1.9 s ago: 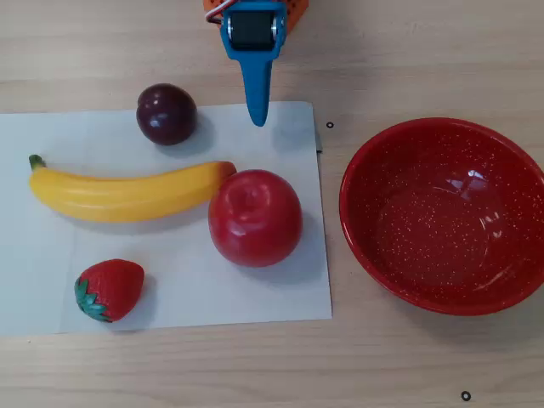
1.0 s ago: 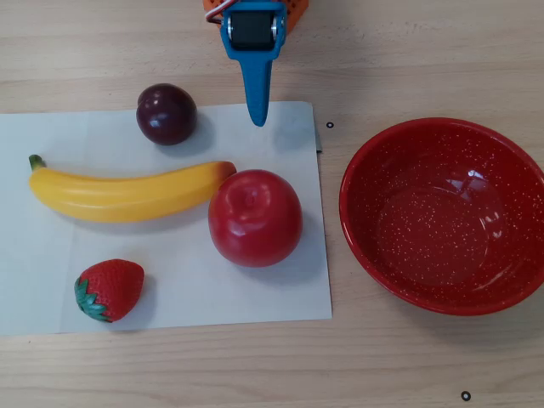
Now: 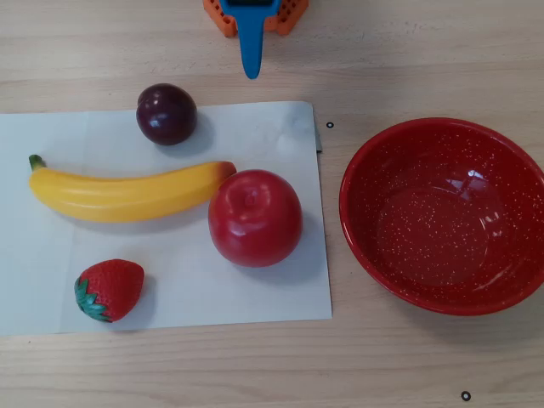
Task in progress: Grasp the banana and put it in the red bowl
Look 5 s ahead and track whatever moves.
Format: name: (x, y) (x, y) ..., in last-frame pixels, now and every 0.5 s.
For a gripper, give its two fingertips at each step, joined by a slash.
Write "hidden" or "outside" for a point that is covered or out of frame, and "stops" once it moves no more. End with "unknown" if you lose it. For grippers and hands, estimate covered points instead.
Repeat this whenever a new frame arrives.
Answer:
yellow banana: (129, 196) (129, 196) (129, 196) (129, 196) (129, 196) (129, 196) (128, 199) (127, 202) (126, 205) (121, 181) (116, 150)
red strawberry: (110, 290) (110, 290) (110, 290) (110, 290) (110, 290) (110, 290) (102, 284) (92, 277) (83, 270) stops
blue robot gripper: (252, 77)/(252, 74) (207, 68)/(208, 66) (164, 102)/(167, 100) (121, 137)/(126, 134) (113, 187)/(117, 153) (114, 242)/(117, 169) (118, 253)/(118, 176) (122, 253)/(120, 182) (127, 254)/(121, 188) (121, 229)/(120, 167) (113, 199)/(118, 139)

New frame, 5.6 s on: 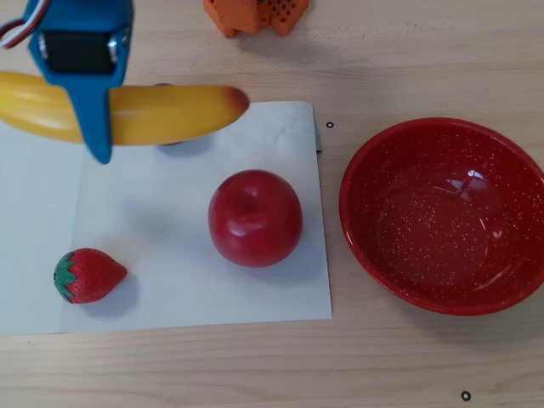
yellow banana: (109, 113) (242, 56) (401, 68) (420, 161) (449, 179) (471, 193) (467, 192) (464, 190) stops
blue robot gripper: (104, 161)/(116, 106) (265, 104)/(261, 41) (455, 100)/(410, 47) (480, 178)/(423, 136) (488, 152)/(429, 121) (476, 128)/(421, 108) (385, 115)/(353, 101) (295, 102)/(285, 95) (258, 115)/(258, 109) (261, 127)/(261, 121) (261, 128)/(261, 122)

